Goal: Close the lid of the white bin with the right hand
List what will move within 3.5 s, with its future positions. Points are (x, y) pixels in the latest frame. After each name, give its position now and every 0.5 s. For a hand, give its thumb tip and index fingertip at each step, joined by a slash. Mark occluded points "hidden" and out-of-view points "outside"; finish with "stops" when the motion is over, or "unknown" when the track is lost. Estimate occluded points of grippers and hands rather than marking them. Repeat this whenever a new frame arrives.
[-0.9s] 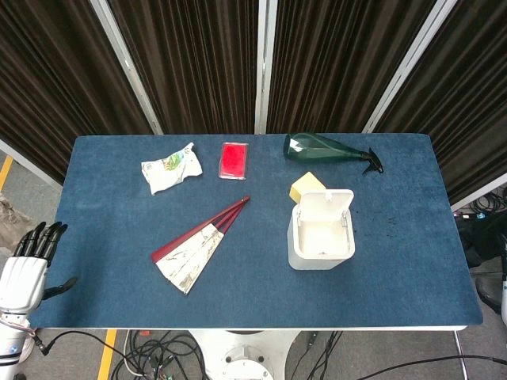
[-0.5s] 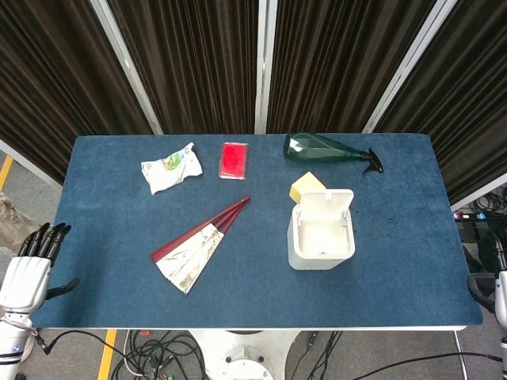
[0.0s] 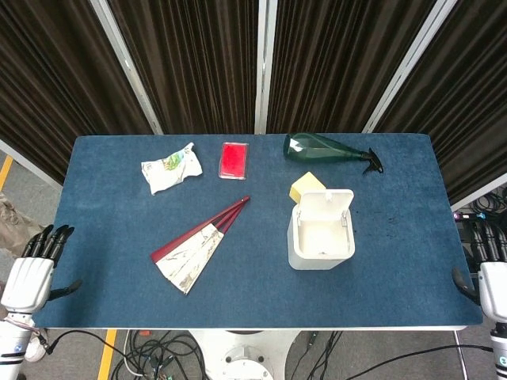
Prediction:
right robot hand: (455, 269)/(471, 223) (381, 238)/(374, 191) (347, 231)/(334, 191) (328, 233)/(310, 197) (334, 261)/(315, 226) (334, 274)/(315, 240) (333, 274)/(314, 241) (346, 266)/(330, 230)

